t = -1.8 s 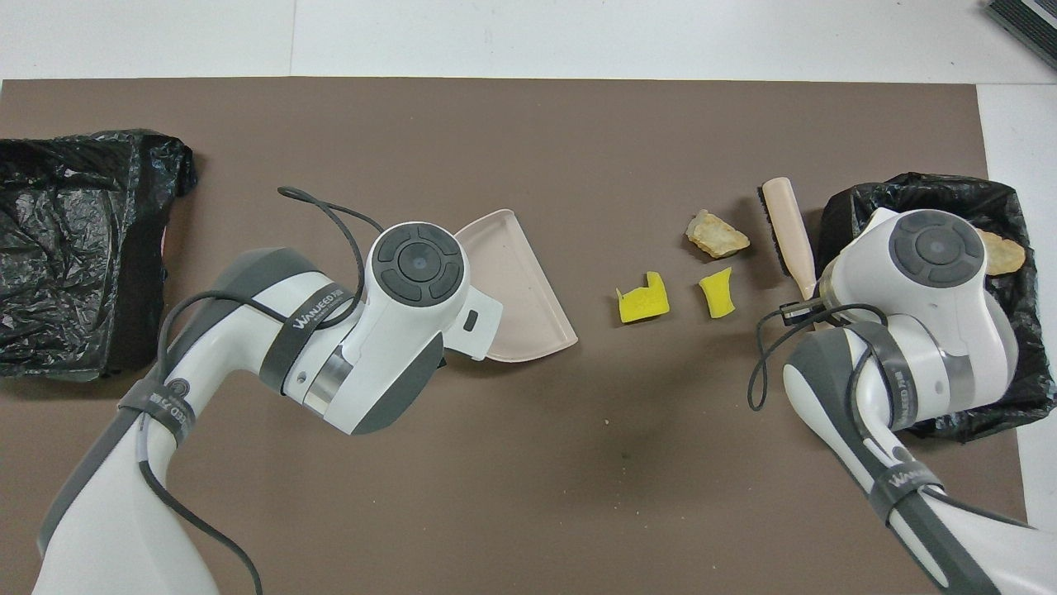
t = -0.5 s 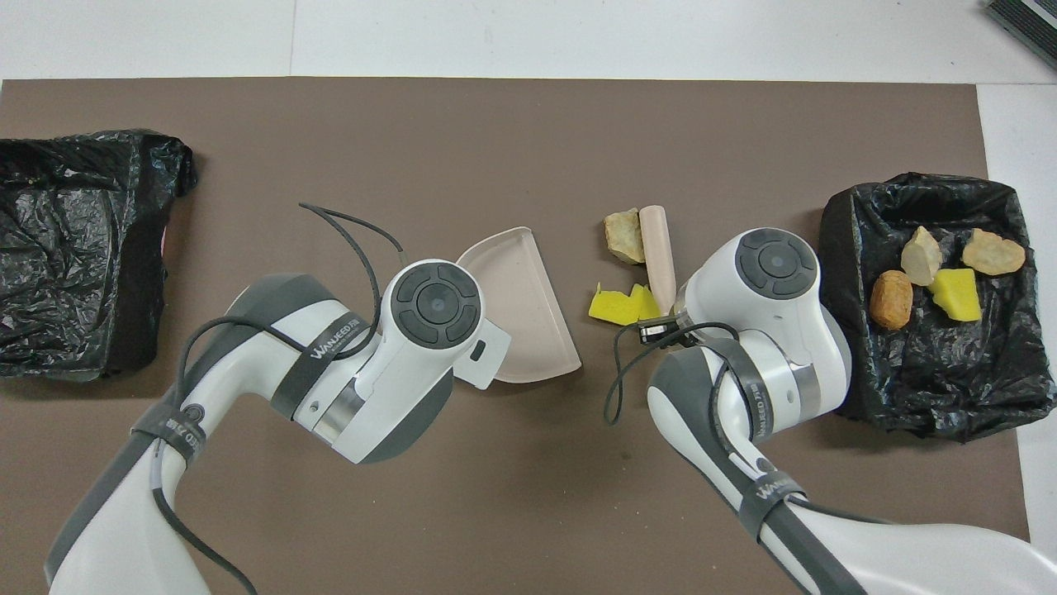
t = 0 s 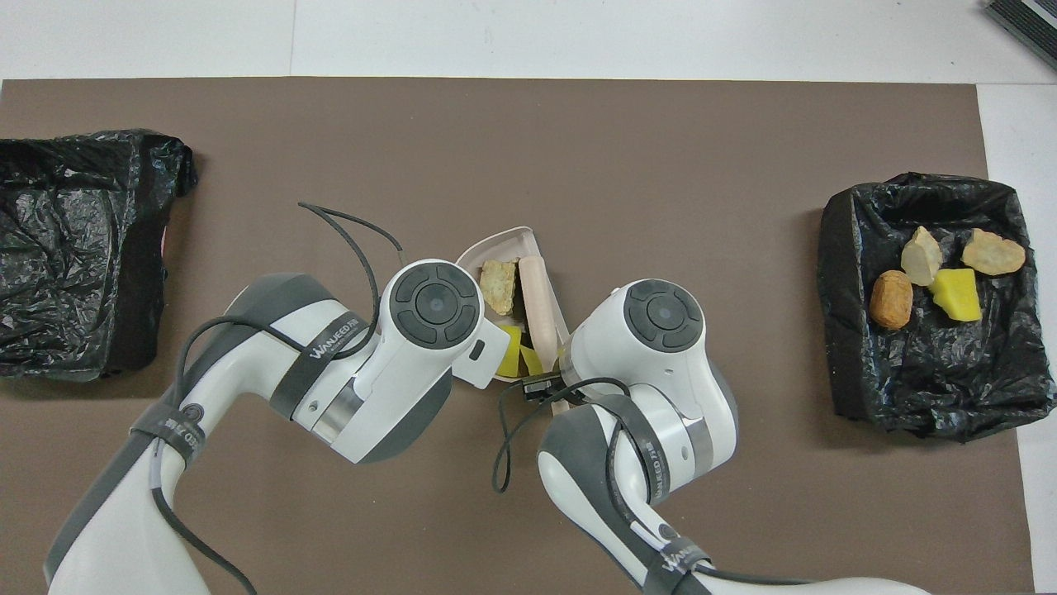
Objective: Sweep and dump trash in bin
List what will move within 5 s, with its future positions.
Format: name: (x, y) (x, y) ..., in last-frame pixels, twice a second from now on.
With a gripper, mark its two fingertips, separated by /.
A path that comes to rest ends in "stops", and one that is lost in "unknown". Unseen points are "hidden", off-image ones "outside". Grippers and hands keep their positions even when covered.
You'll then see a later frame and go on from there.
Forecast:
beige dustpan: (496, 317) (489, 309) (475, 304) (466, 301) (456, 297) (434, 289) (422, 285) (345, 273) (272, 261) (156, 270) (13, 271)
beige hand brush: (547, 342) (548, 344) (576, 352) (606, 364) (607, 382) (531, 392) (515, 396) (517, 416) (514, 438) (501, 488) (496, 509)
tan bread chunk: (499, 286) (497, 281) (490, 274) (485, 269) (475, 266) (460, 262) (446, 259) (368, 247) (297, 238) (193, 244) (16, 234)
larger yellow sponge piece: (504, 349) (497, 339) (488, 335) (482, 332) (472, 329) (438, 309) (416, 300) (335, 290) (262, 281) (153, 289) hidden
smaller yellow sponge piece: (530, 359) (525, 355) (537, 346) (544, 340) (535, 339) (484, 325) (457, 321) (378, 313) (306, 307) (194, 321) hidden
robot's left gripper: (420, 343)/(414, 322) (411, 332)/(405, 312) (389, 314)/(386, 293) (384, 313)/(381, 293) (371, 308)/(369, 287) (356, 302)/(353, 281) (347, 301)/(345, 281) (262, 283)/(259, 261) (101, 275)/(100, 251) outside outside
robot's right gripper: (563, 395)/(547, 398) (577, 408)/(560, 411) (612, 418)/(594, 421) (639, 434)/(621, 437) (631, 443)/(614, 444) (530, 455)/(513, 455) (514, 446)/(496, 445) (550, 454)/(532, 453) (517, 518)/(498, 519) (518, 571)/(500, 572) (506, 561)/(488, 561)

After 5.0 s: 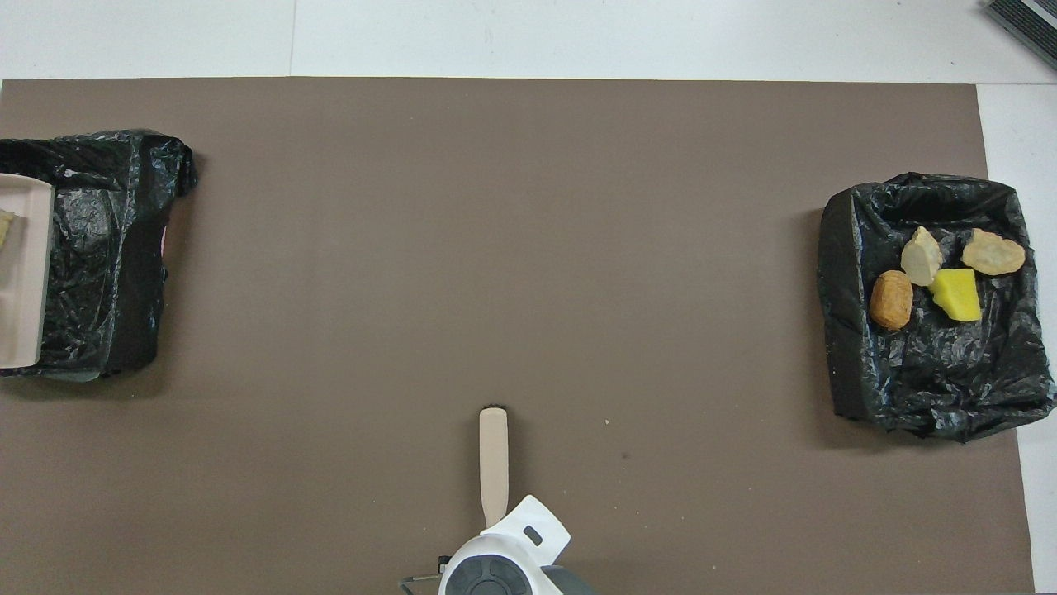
beige dustpan: (0, 271) (0, 257) hidden hidden hidden (0, 215) (8, 220) (77, 237) (200, 235) (299, 224) (391, 223)
beige hand brush: (496, 511) (497, 485) (507, 470) (536, 463) (545, 461) stops
tan bread chunk: (0, 233) hidden (94, 192) (105, 185) (107, 183) (107, 183) (107, 183) hidden (107, 183) hidden (107, 183)
robot's left gripper: outside outside outside outside outside outside outside (15, 264)/(8, 237) (129, 286)/(114, 265) (276, 289)/(256, 278) (387, 298)/(366, 293)
robot's right gripper: (505, 560)/(488, 560) (510, 534)/(493, 536) (518, 523)/(500, 524) (539, 506)/(492, 509) (570, 461)/(502, 466) (615, 418)/(545, 430) (752, 332)/(678, 356) (908, 283)/(829, 303) (1020, 291)/(935, 297) (1041, 293)/(952, 298) (1037, 293)/(948, 298)

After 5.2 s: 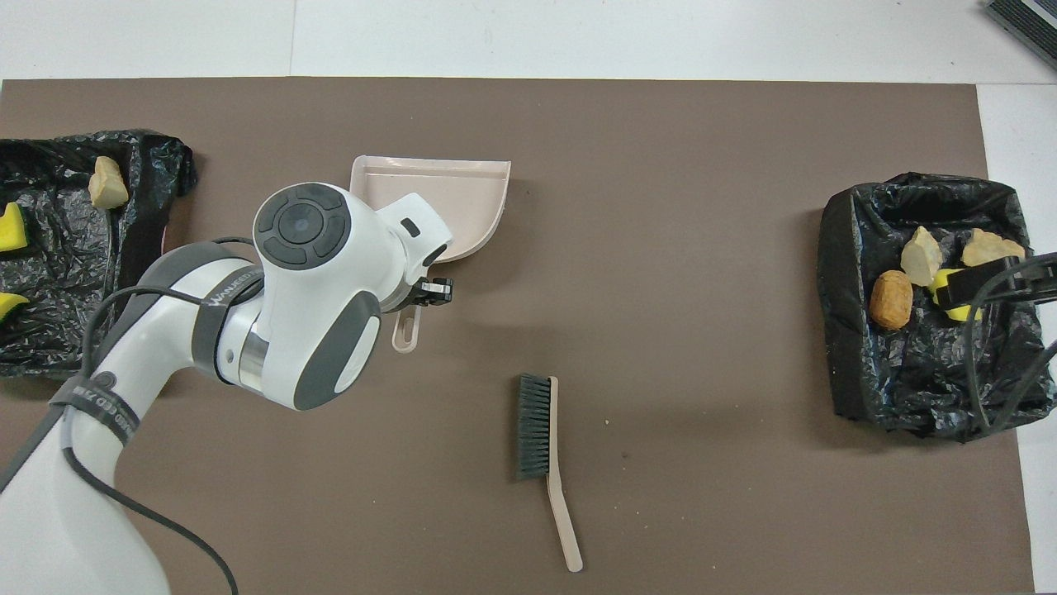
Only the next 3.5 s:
beige dustpan: (426, 223) (466, 212) (512, 218) (530, 230) stops
robot's left gripper: (426, 292)/(405, 291) (497, 282)/(475, 283) (550, 288)/(529, 291) (557, 292)/(528, 295) (543, 272)/(480, 276) (389, 258)/(315, 260) (239, 284)/(149, 280) (119, 286)/(14, 274)

